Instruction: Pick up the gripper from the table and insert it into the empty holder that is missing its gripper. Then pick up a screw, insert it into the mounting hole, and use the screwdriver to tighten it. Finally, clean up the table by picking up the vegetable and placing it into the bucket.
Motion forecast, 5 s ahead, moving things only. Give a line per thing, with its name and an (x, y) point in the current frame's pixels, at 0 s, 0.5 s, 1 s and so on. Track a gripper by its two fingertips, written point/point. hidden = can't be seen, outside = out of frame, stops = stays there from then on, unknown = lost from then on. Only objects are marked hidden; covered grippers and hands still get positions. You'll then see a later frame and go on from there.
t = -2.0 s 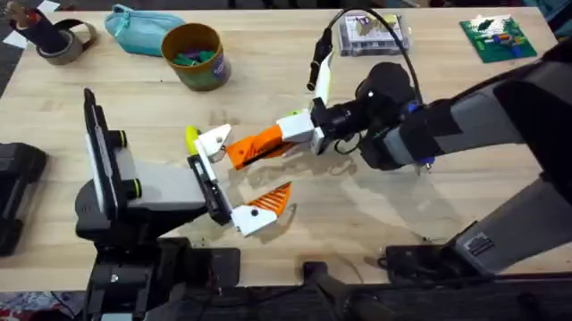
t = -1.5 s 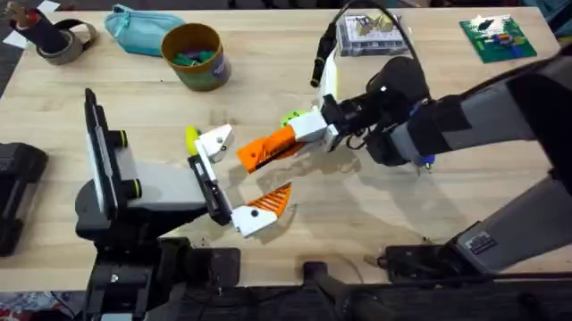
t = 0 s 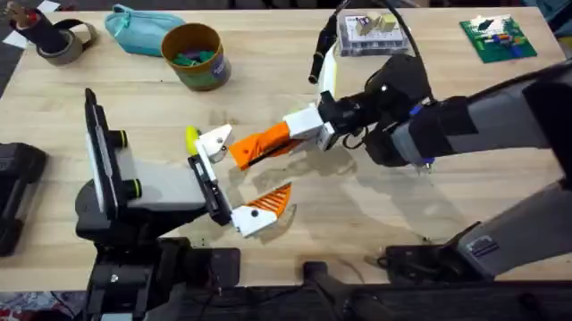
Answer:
orange ribbed gripper finger: (253, 151) (252, 148) (251, 147) (248, 148) (246, 146) (244, 143) (240, 142) (238, 139) (235, 137) stops
robot's right gripper: (263, 146)/(263, 146) (260, 147)/(260, 147) (259, 143)/(259, 143) (257, 145)/(257, 145) (255, 145)/(255, 145) (250, 141)/(250, 141) (245, 141)/(245, 141) (239, 136)/(239, 136) (234, 136)/(234, 136) stops

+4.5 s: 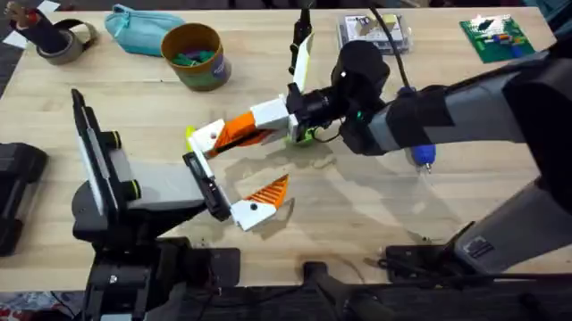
robot's right gripper: (231, 135)/(231, 135) (233, 137)/(233, 137) (233, 137)/(233, 137) (232, 137)/(232, 137) (232, 137)/(232, 137) (226, 128)/(235, 143) (235, 122)/(242, 139) (256, 131)/(258, 144) (246, 133)/(250, 146) (246, 133)/(248, 141) (247, 137)/(247, 137)

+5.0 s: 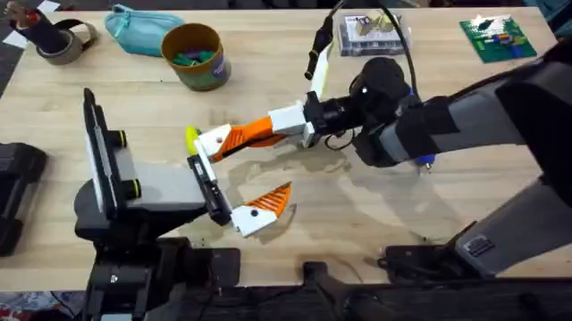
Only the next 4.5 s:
robot's right gripper: (247, 137)/(247, 137) (247, 136)/(247, 136) (243, 136)/(243, 136) (241, 136)/(241, 136) (244, 138)/(244, 138) (242, 137)/(242, 137) (242, 137)/(242, 138) (234, 139)/(243, 155) (250, 120)/(257, 139) (319, 87)/(327, 111)

